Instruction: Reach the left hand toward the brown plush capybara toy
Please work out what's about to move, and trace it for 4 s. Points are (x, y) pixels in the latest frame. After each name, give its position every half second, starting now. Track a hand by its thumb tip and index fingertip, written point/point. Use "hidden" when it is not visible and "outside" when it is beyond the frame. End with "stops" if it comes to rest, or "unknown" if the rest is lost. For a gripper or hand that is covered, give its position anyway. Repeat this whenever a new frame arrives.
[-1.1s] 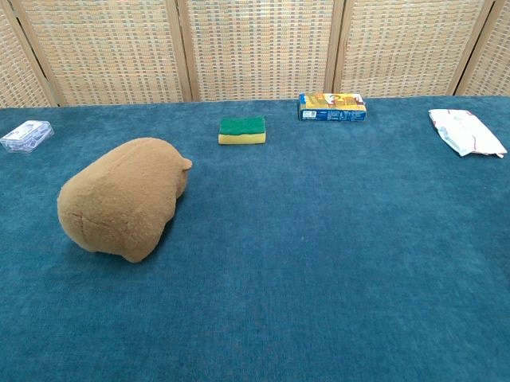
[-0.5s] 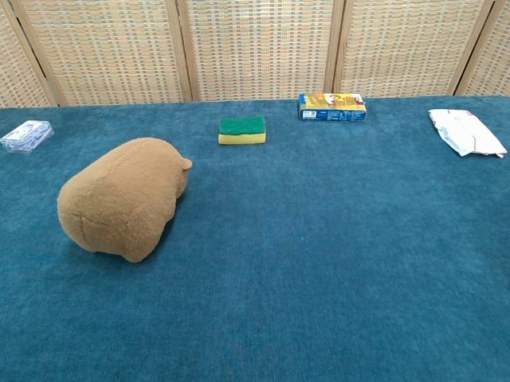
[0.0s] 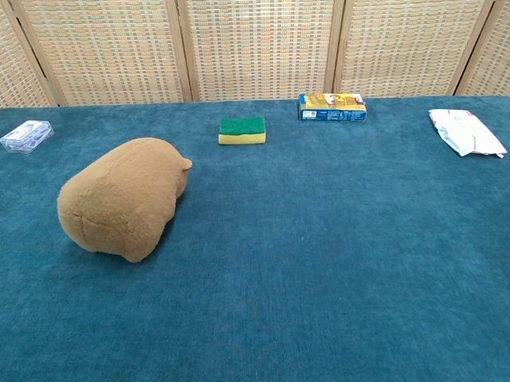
left black robot hand: outside outside (26, 119)/(39, 98) (87, 104)/(94, 93) (116, 139)/(120, 131) (129, 149)/(137, 142) (132, 147)/(136, 141) stops

